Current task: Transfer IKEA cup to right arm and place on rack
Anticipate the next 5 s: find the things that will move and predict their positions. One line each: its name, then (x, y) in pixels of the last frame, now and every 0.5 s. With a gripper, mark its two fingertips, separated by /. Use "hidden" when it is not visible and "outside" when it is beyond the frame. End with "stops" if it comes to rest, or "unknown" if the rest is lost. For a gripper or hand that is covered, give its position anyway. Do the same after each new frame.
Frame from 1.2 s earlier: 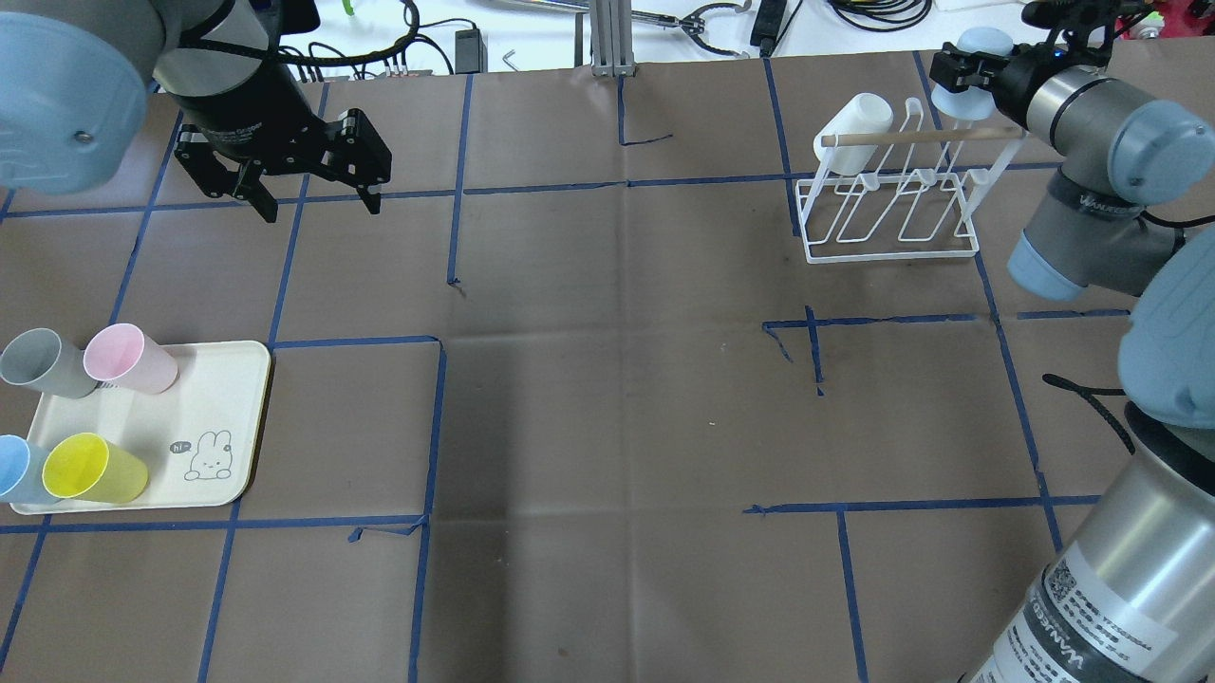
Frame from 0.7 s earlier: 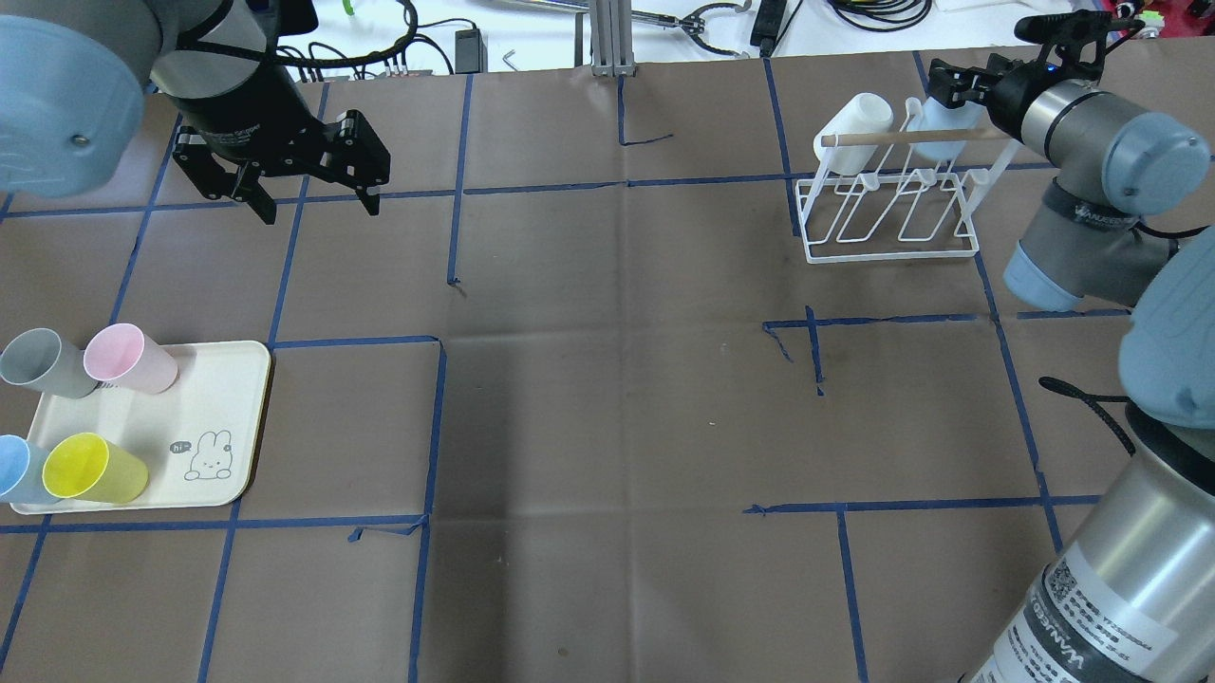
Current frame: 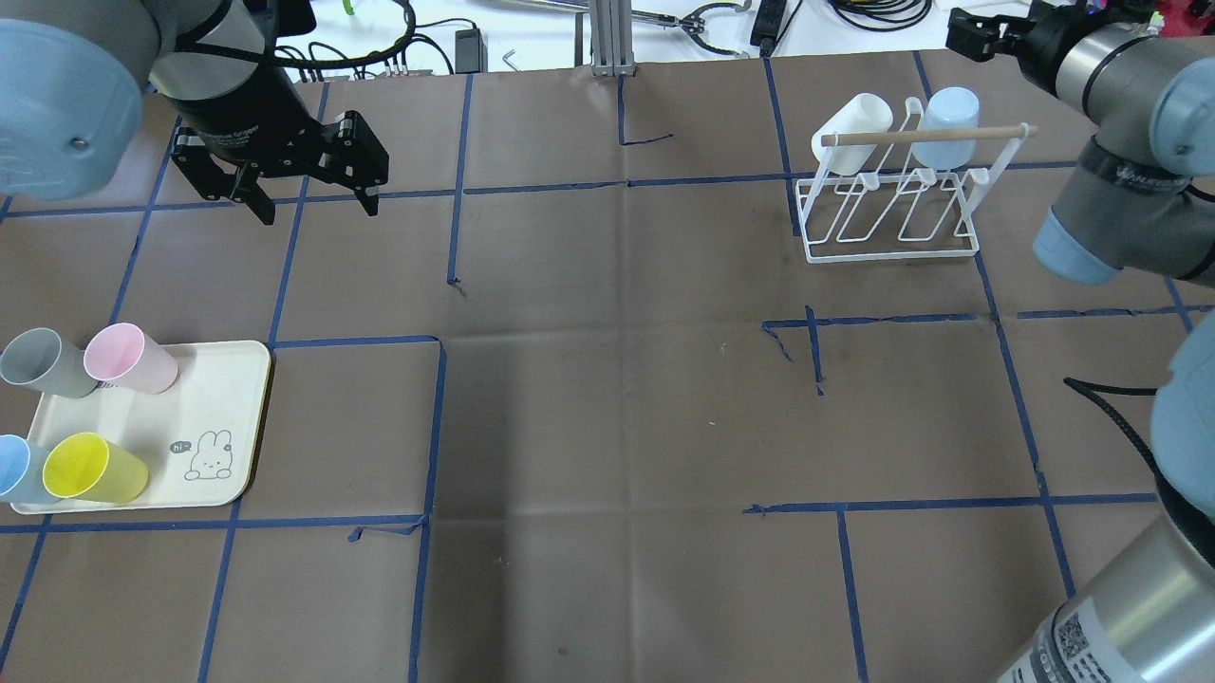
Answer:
robot's right gripper: (956, 18)/(1029, 11) (958, 7)/(1039, 5) (909, 53)/(992, 51) (874, 128)/(961, 126) (883, 184)/(981, 188) (838, 208)/(941, 209) (823, 218)/(925, 217) stops

